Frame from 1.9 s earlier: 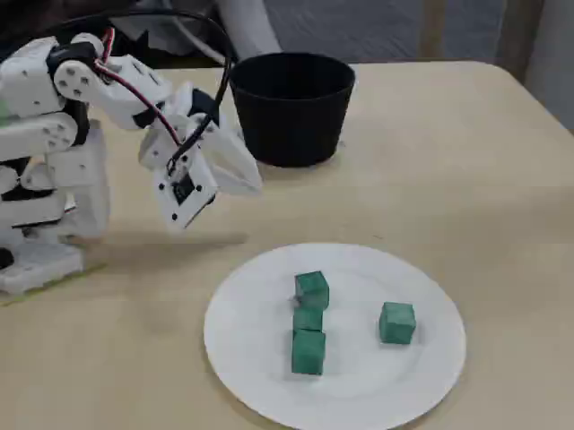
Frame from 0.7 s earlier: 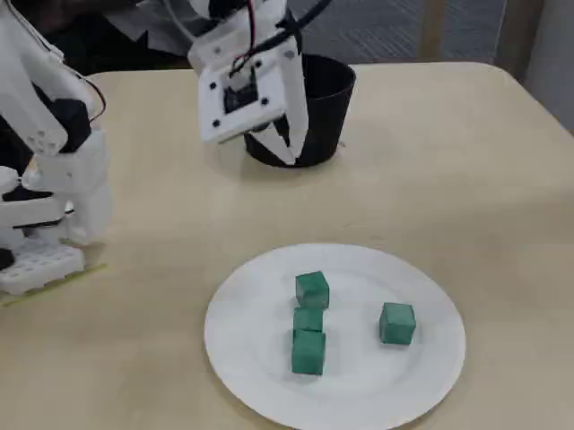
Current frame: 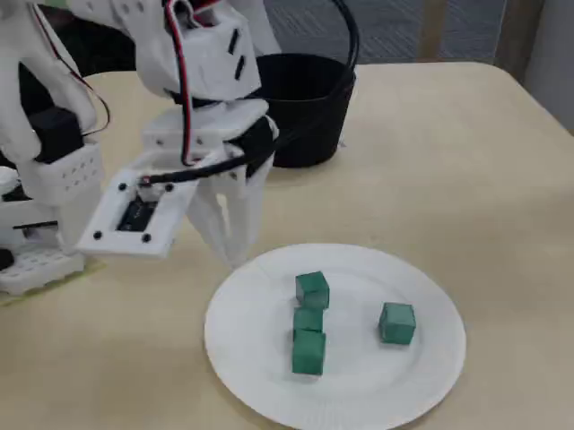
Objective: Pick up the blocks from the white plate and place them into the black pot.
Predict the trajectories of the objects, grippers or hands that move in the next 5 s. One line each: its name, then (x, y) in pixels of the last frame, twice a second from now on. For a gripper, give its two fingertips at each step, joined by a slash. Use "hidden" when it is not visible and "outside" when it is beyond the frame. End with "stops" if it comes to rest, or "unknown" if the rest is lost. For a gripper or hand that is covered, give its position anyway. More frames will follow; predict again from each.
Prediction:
green block: (309, 352) (309, 352) (309, 352) (308, 352) (300, 352) (321, 326) (348, 156) (322, 54) (309, 69) hidden hidden
gripper: (234, 265)/(234, 265) (253, 307)/(257, 308) (240, 320)/(317, 340) (262, 333)/(335, 350) (273, 349)/(331, 364) (298, 348)/(320, 353) (367, 146)/(388, 137) (302, 45)/(316, 33) (306, 72)/(318, 61) (298, 78)/(309, 68) (336, 149)/(336, 149)

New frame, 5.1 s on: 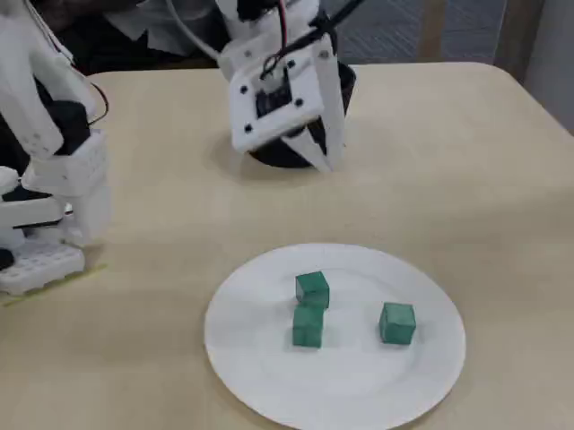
green block: (397, 323) (397, 323) (397, 323) (397, 323) (397, 323) hidden hidden (415, 275) (405, 110) (331, 45) hidden
gripper: (334, 167)/(334, 167) (352, 243)/(352, 243) (356, 266)/(380, 263) (330, 292)/(391, 292) (339, 303)/(404, 303) (347, 312)/(418, 312) (361, 322)/(421, 323) (382, 321)/(405, 321) (412, 128)/(434, 118) outside (295, 76)/(307, 66)

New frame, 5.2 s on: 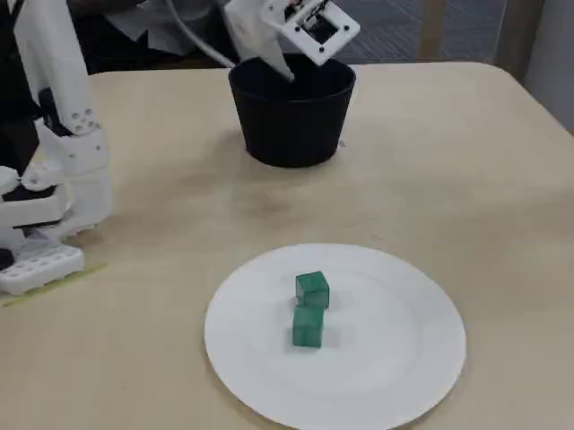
green block: (308, 326) (308, 326) (308, 326) (308, 326) (308, 326) (308, 326) (297, 326) (315, 293) (335, 190) (319, 54) (291, 42)
gripper: (296, 77)/(324, 53) (322, 103)/(322, 103) (303, 241)/(303, 241) (255, 281)/(255, 281) (266, 293)/(310, 290) (260, 300)/(331, 301) (272, 319)/(331, 322) (283, 316)/(305, 318) (342, 189)/(364, 181) (300, 39)/(314, 26) (284, 49)/(294, 36)

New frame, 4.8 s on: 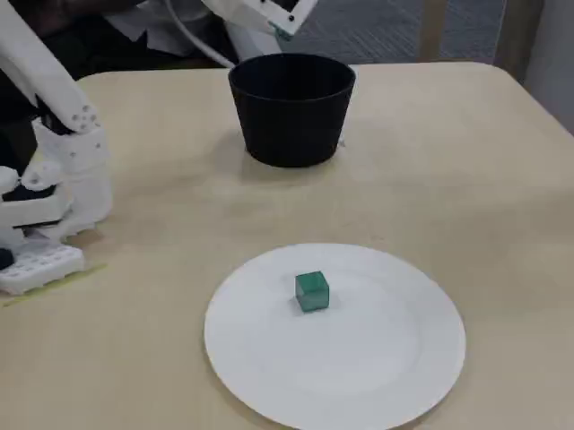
green block: (283, 27) (298, 56) hidden hidden hidden hidden hidden hidden hidden hidden hidden
gripper: (281, 31)/(291, 17) (299, 68)/(309, 56) (298, 74)/(318, 52) (335, 145)/(335, 145) (293, 220)/(293, 220) (265, 246)/(265, 246) (253, 259)/(302, 249) (262, 243)/(324, 230) (280, 266)/(347, 246) (269, 286)/(339, 271) (272, 297)/(333, 285)

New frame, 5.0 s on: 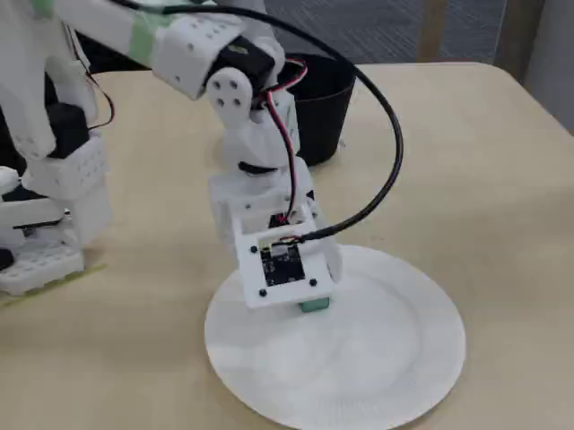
green block: (312, 291) (307, 294) (327, 271) hidden hidden hidden hidden hidden hidden hidden hidden
gripper: (272, 297)/(333, 285) (289, 299)/(317, 293) (300, 296)/(322, 290) (376, 143)/(396, 128) (306, 23)/(317, 6) (294, 67)/(304, 53) (292, 74)/(302, 61) (320, 105)/(320, 105) (281, 159)/(281, 159) (265, 196)/(265, 196) (272, 191)/(272, 191)

